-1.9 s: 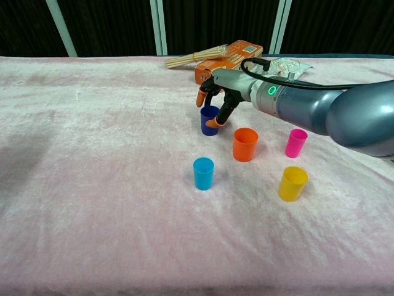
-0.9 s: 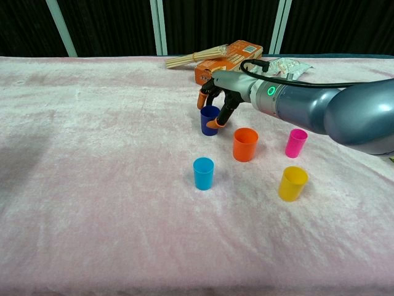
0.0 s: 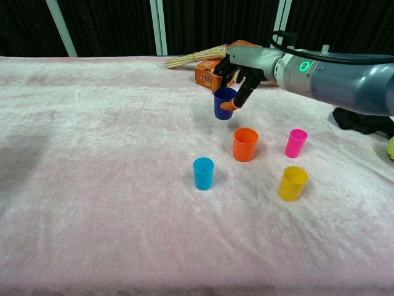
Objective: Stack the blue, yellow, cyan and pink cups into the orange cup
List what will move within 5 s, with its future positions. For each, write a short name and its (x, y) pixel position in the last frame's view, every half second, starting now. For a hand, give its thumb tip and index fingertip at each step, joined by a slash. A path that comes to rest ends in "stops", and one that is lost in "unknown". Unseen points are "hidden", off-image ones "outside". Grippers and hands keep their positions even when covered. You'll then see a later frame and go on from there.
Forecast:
dark blue cup: (225, 104) (245, 102) (244, 114) (247, 125) (245, 140) (246, 144) stops
yellow cup: (293, 184) (293, 184) (293, 184) (293, 184) (293, 184) (293, 184) (293, 184) (293, 184) (293, 184) (291, 175) (267, 108)
five-fingered robot hand: (221, 106)/(215, 94) (241, 105)/(233, 93) (241, 118)/(231, 105) (245, 129)/(235, 116) (251, 138)/(232, 114) (263, 139)/(240, 103) (290, 163)/(264, 127) (295, 192)/(273, 162) (298, 194)/(282, 171) (293, 180)/(282, 162) (268, 111)/(256, 96)

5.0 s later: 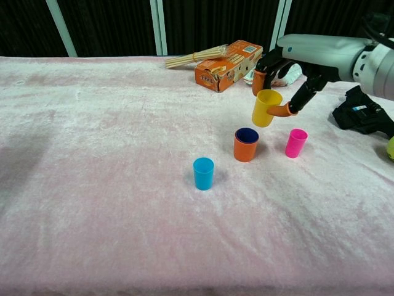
yellow cup: (267, 108) (254, 117) (252, 126) (248, 137) (246, 143) hidden hidden hidden hidden (246, 143) (246, 143)
cyan cup: (204, 173) (204, 173) (204, 173) (204, 173) (204, 173) (204, 173) (204, 173) (203, 174) (205, 165) (223, 126) (242, 121)
five-fingered robot hand: (268, 111)/(256, 96) (254, 118)/(244, 105) (252, 128)/(242, 115) (252, 131)/(231, 104) (239, 145)/(212, 109) (216, 170)/(189, 134) (209, 179)/(187, 150) (204, 179)/(189, 161) (204, 168)/(193, 155) (222, 126)/(212, 115) (241, 120)/(231, 110)

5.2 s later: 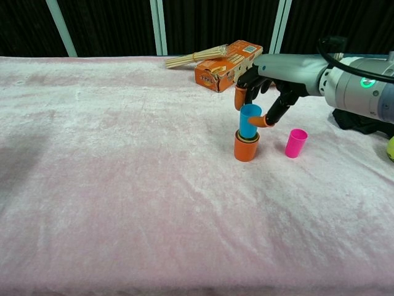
cyan cup: (249, 121) (249, 130) (247, 142) stops
pink cup: (296, 143) (296, 143) (296, 143) (296, 143) (297, 143) (298, 143) (298, 143) (295, 129) (268, 99) (253, 107) (250, 119)
five-fingered robot hand: (249, 120)/(238, 110) (252, 133)/(233, 112) (274, 144)/(252, 108) (290, 152)/(273, 127) (295, 154)/(281, 136) (297, 152)/(285, 138) (297, 149)/(289, 139) (294, 135)/(286, 125) (267, 104)/(258, 95) (252, 113)/(243, 104) (249, 125)/(240, 115)

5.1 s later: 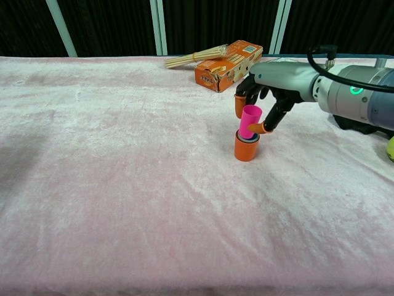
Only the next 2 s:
pink cup: (250, 121) (252, 122) (247, 141) stops
five-fingered robot hand: (249, 127)/(239, 118) (252, 128)/(242, 119) (250, 131)/(238, 120) (275, 113)/(254, 83) outside

